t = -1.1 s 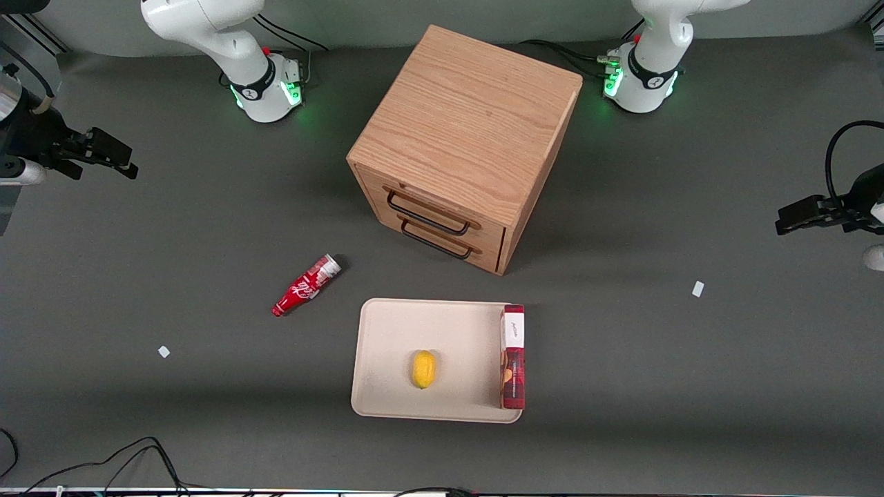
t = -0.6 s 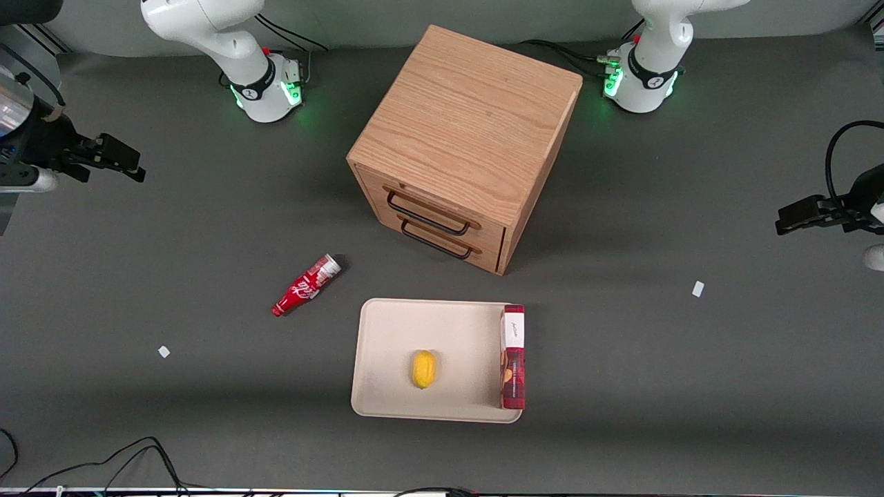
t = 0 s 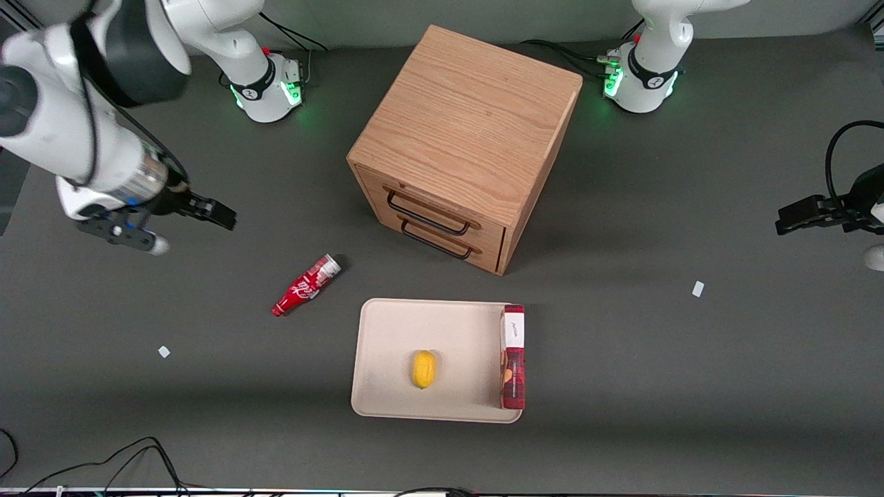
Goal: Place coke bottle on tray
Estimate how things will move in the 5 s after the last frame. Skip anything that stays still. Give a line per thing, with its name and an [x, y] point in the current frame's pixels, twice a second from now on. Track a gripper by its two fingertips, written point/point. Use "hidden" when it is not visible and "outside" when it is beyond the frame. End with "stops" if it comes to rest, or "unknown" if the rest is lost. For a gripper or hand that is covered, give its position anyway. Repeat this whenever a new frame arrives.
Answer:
red coke bottle: [308, 284] [308, 284] [308, 284] [306, 285] [292, 288] [278, 290] [274, 298] [314, 328] [353, 358] [371, 368] [377, 367]
gripper: [190, 212]/[232, 226] [268, 251]/[298, 273] [291, 268]/[316, 290] [300, 276]/[321, 295] [306, 281]/[320, 293] [290, 283]/[309, 293] [258, 289]/[282, 297] [292, 329]/[320, 325] [344, 367]/[369, 362] [365, 367]/[387, 363] [366, 367]/[391, 364]

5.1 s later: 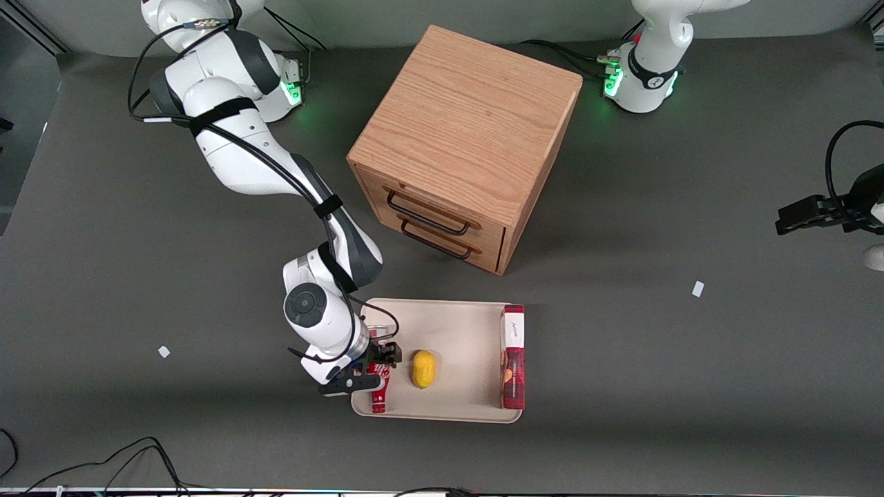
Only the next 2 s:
gripper: [364, 369]/[394, 365] [363, 370]/[396, 366] [338, 374]/[378, 370] [247, 334]/[290, 334] [175, 239]/[218, 241]

